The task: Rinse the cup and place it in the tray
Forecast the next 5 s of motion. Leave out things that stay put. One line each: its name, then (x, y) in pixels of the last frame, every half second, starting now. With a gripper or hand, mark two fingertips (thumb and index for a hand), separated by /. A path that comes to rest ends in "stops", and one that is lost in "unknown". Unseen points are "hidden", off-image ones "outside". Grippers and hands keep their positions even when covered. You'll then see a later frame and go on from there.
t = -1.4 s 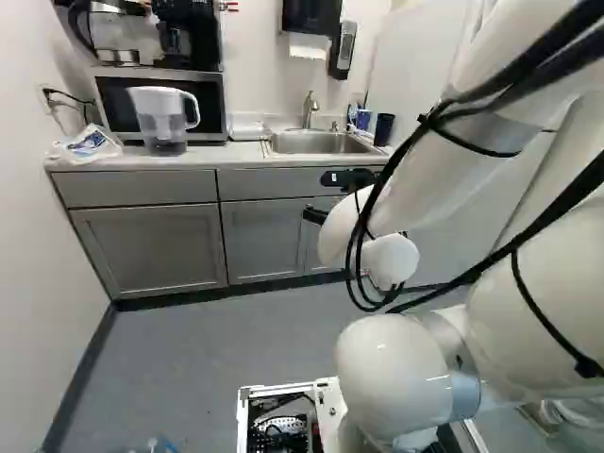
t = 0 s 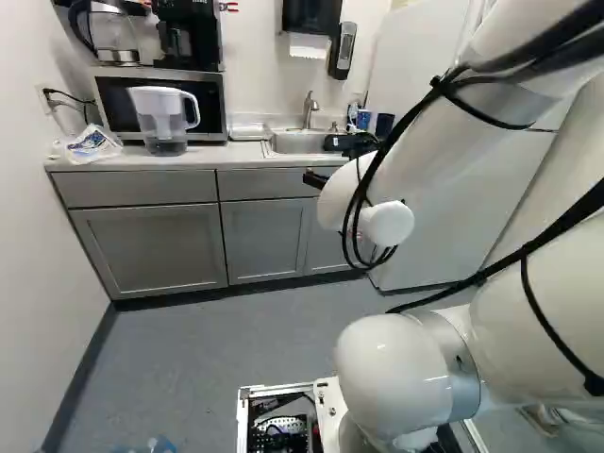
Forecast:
robot gripper: (307, 178)/(353, 187) (306, 169)/(353, 177) (306, 160)/(353, 168) (306, 151)/(353, 159) (305, 141)/(353, 148) (305, 131)/(352, 138) (304, 123)/(352, 130) (304, 115)/(351, 122) (304, 108)/(351, 115) (304, 101)/(351, 108) (304, 94)/(351, 101)

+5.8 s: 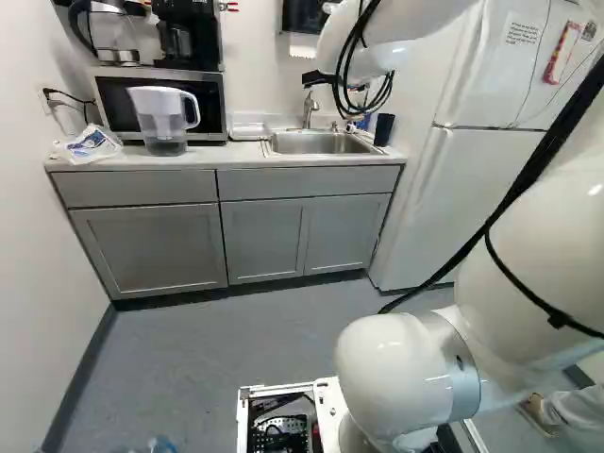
dark plastic cup: (383, 129) (383, 129) (383, 129) (383, 129) (383, 129) (382, 130) (366, 130) (363, 133) (366, 135) (370, 138) (373, 142)
metal faucet handle: (309, 97) (309, 97) (309, 97) (309, 97) (308, 97) (305, 97) (285, 96) (276, 96) (273, 97) stops
robot gripper: (306, 84)/(351, 91) (306, 77)/(351, 83) (308, 68)/(351, 74) stops

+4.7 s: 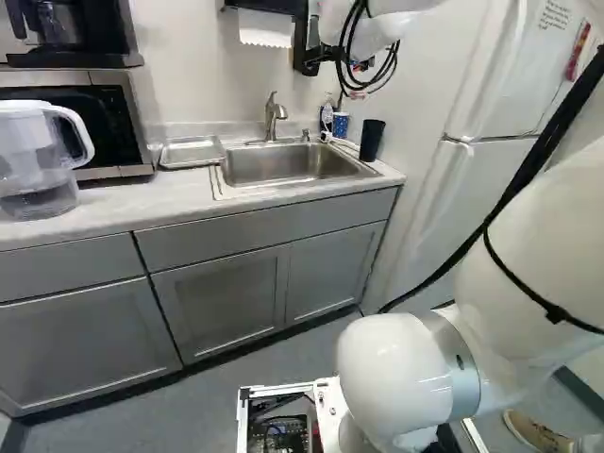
robot gripper: (308, 65)/(351, 72) (308, 65)/(351, 72) (308, 65)/(351, 72) (307, 65)/(350, 72) (303, 65)/(346, 72) (295, 68)/(336, 74) (286, 72)/(325, 78) (278, 81)/(316, 87) (274, 92)/(311, 95) (273, 95)/(309, 97) (273, 97)/(308, 99)
human hand on the left: outside outside outside outside outside outside (602, 253)/(589, 263) (602, 236)/(575, 253) (602, 231)/(563, 245) (601, 234)/(559, 243) (600, 234)/(556, 243)
human hand on the right: outside outside outside outside outside outside outside (602, 272)/(592, 284) (602, 271)/(587, 283) (602, 270)/(580, 284) (602, 269)/(576, 282)

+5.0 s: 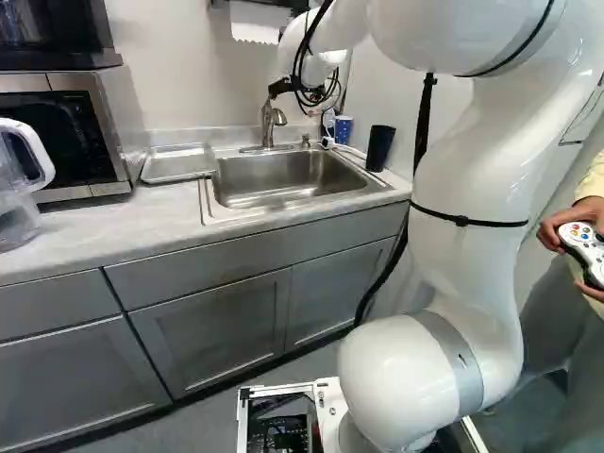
white game controller: (585, 250) (584, 250) (584, 251) (583, 250) (582, 249) (581, 249) (583, 251) (585, 253) (587, 253) (589, 256) (592, 261)
robot gripper: (273, 97)/(308, 99) (273, 98)/(307, 100) (271, 98)/(305, 100) (270, 95)/(303, 97) (268, 92)/(301, 95) (265, 92)/(299, 94) (262, 94)/(297, 97) (261, 98)/(297, 101) (262, 104)/(300, 106) (265, 112)/(305, 113) (270, 121)/(314, 122)

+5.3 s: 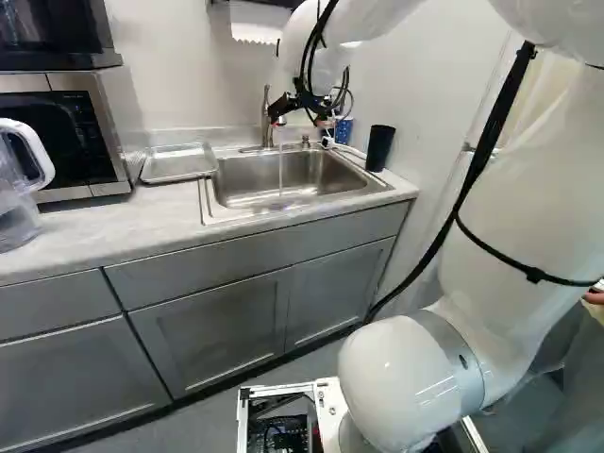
robot gripper: (274, 126)/(318, 126) (278, 129)/(322, 128) (282, 132)/(327, 131) (287, 133)/(332, 132) (295, 133)/(341, 133) (302, 132)/(348, 136) (302, 130)/(347, 140) (310, 129)/(353, 145) (323, 130)/(362, 149) (336, 132)/(373, 151) (350, 134)/(384, 154)

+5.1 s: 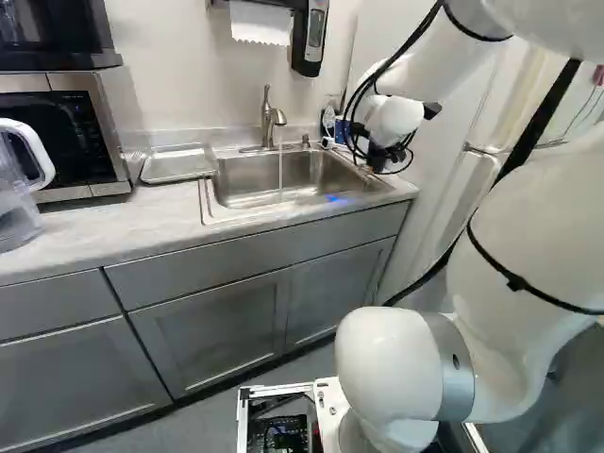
dark plastic cup: (379, 148) (379, 148) (379, 148) (379, 148) (379, 148) (379, 148) (379, 148) (377, 149) (377, 147) (377, 139) (377, 133)
robot gripper: (353, 135)/(386, 155) (358, 138)/(391, 156) (360, 139)/(393, 157) (358, 141)/(396, 155) (358, 142)/(397, 154) (358, 142)/(397, 154) (360, 142)/(394, 153) (366, 144)/(387, 152) (366, 143)/(387, 150) (367, 134)/(388, 142) (367, 128)/(388, 136)
human hand on the right: outside (578, 263)/(561, 285) (575, 267)/(559, 284) (573, 271)/(559, 284) (578, 267)/(560, 284) (580, 264)/(560, 285) (579, 265)/(560, 286) (579, 266)/(560, 286) (585, 259)/(563, 284) (594, 260)/(573, 285) (598, 264)/(579, 286)

